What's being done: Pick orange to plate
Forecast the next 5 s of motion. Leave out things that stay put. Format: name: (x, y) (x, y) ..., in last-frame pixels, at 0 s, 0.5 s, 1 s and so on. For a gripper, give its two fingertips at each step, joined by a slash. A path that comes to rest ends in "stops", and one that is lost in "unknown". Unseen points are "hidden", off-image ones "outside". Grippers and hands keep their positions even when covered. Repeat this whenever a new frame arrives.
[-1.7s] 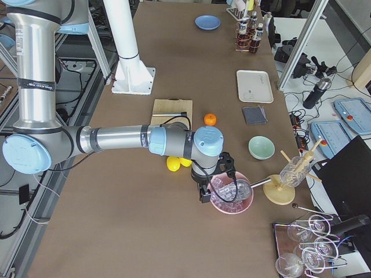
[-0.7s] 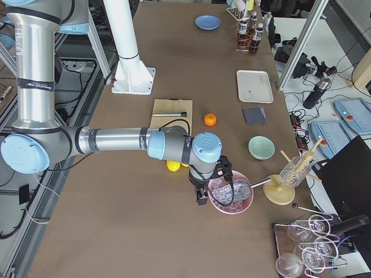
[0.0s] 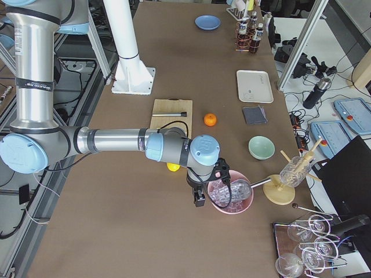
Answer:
robot's left gripper: outside outside outside outside outside outside/(204, 3) (210, 6)/(207, 10) (208, 10)/(206, 14) (206, 12)/(204, 16) (205, 15)/(203, 18) (207, 17)/(207, 17)
robot's right gripper: (191, 181)/(196, 202) (186, 179)/(190, 200) (185, 178)/(189, 199) (186, 178)/(190, 199) (185, 179)/(190, 200) (186, 177)/(191, 198) (188, 174)/(193, 195) (192, 169)/(197, 188) (192, 167)/(197, 186) (191, 167)/(197, 186) (195, 163)/(201, 183)

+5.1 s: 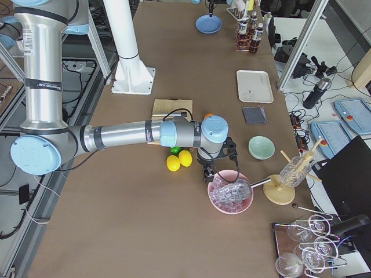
blue plate: (209, 24) (210, 33) (212, 42) (199, 66) (194, 73) (190, 77) (187, 79) stops
orange: (210, 119) (210, 119) (210, 119) (210, 119) (210, 119) (210, 119) (210, 119) (210, 119) (210, 119) (201, 104) (192, 89)
robot's left gripper: (209, 16)/(209, 16) (214, 19)/(214, 19) (208, 38)/(208, 38) (197, 57)/(197, 57) (189, 66)/(189, 66) (186, 68)/(186, 68) (184, 69)/(184, 69) (184, 69)/(184, 69) (184, 69)/(184, 69) (183, 59)/(184, 63) (190, 50)/(192, 54)
robot's right gripper: (200, 160)/(205, 179) (215, 134)/(219, 151) (213, 117)/(215, 131) (210, 111)/(211, 124) (211, 113)/(212, 125) (209, 112)/(210, 124) (207, 112)/(208, 124) (207, 114)/(208, 125) (208, 116)/(209, 126) (210, 102)/(211, 112) (195, 77)/(193, 86)

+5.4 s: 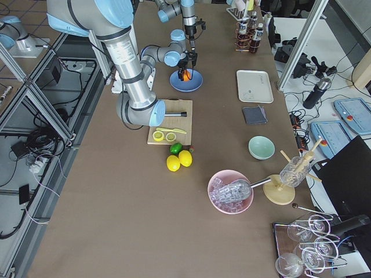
robot's left gripper: (192, 49)/(193, 54) (191, 49)/(192, 53) (192, 49)/(192, 53) (196, 44)/(197, 48) (207, 21)/(208, 27) outside/(205, 5) outside outside outside outside outside
robot's right gripper: (184, 73)/(183, 80) (183, 76)/(182, 83) (184, 74)/(182, 83) (192, 73)/(189, 84) (207, 98)/(208, 110) (208, 154)/(213, 173) (191, 206)/(195, 229) (191, 211)/(194, 237) (196, 206)/(200, 230) (203, 192)/(207, 214) (205, 181)/(209, 202)

